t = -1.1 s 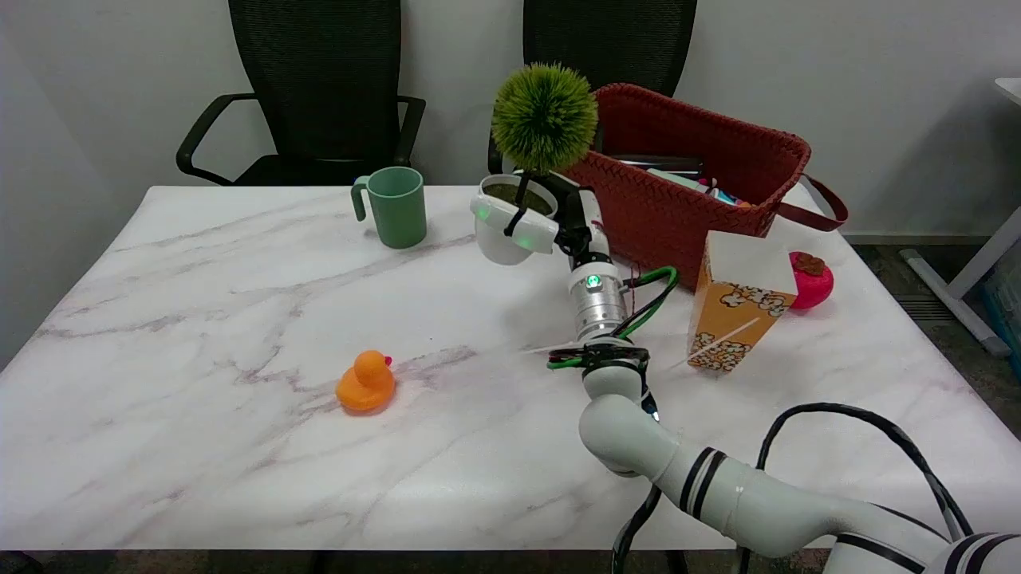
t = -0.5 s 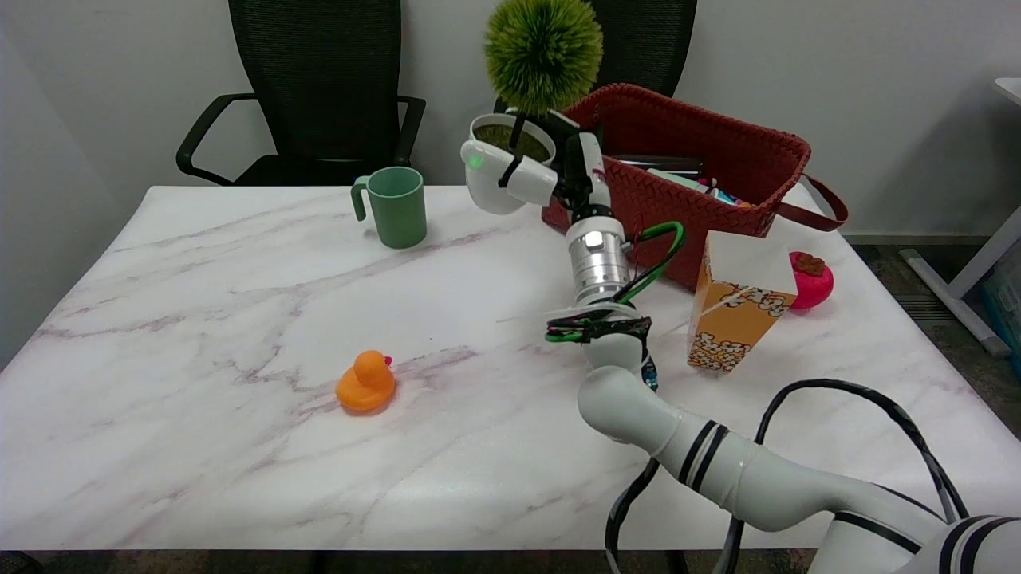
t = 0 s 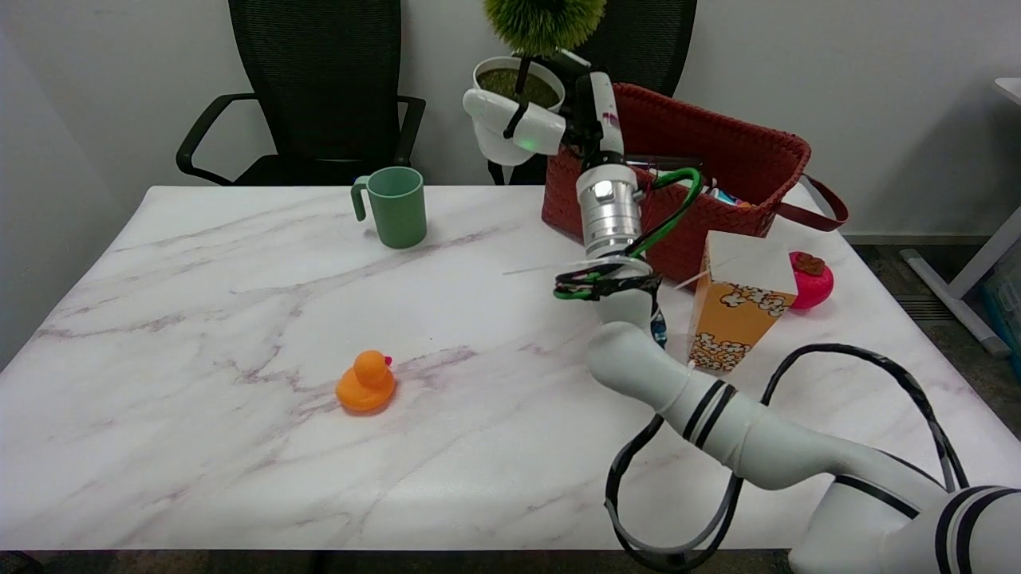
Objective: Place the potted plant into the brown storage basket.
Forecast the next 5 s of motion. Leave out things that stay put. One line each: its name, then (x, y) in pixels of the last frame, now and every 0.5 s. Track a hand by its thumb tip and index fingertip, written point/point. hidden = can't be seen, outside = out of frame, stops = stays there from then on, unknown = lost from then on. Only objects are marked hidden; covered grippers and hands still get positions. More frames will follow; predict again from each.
green plant in white pot: (530, 57) (565, 43) (600, 29) (633, 41) (648, 46) (645, 24) (656, 10) (675, 8) (673, 19) (662, 48) (662, 93)
white five-fingered robot hand: (466, 100)/(523, 56) (506, 84)/(562, 38) (546, 67)/(600, 21) (587, 83)/(636, 41) (605, 89)/(653, 48) (594, 61)/(645, 15) (595, 22)/(646, 0) (609, 16)/(657, 0) (630, 59)/(671, 13) (646, 113)/(688, 49) (653, 152)/(691, 86)

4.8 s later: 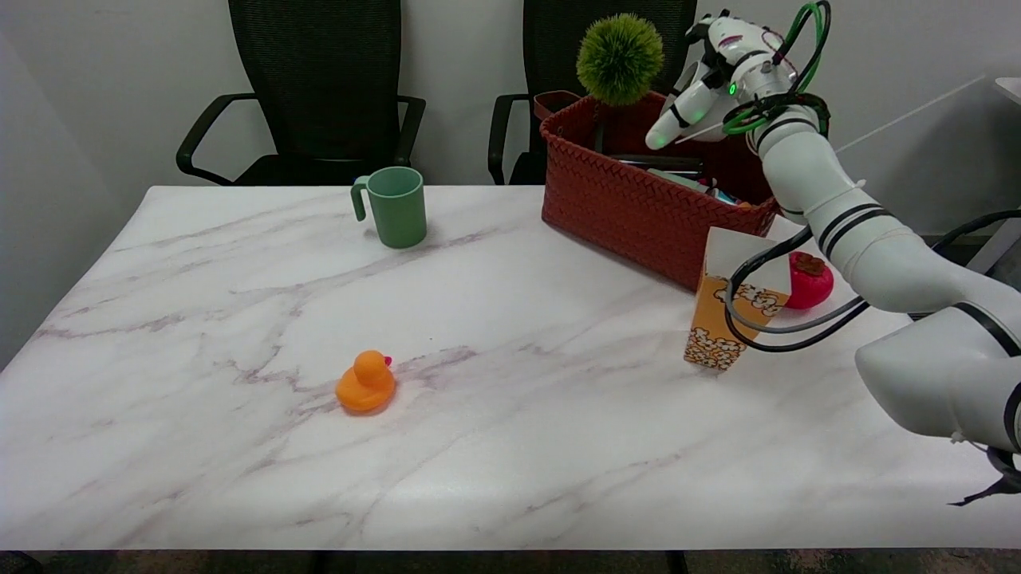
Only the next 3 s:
green plant in white pot: (662, 78) (662, 115) (681, 141) (696, 147) stops
white five-fingered robot hand: (651, 142)/(691, 75) (657, 167)/(691, 103) (659, 176)/(695, 92) (661, 148)/(719, 39) (685, 100)/(772, 6) (739, 79)/(836, 0) (752, 104)/(848, 0)

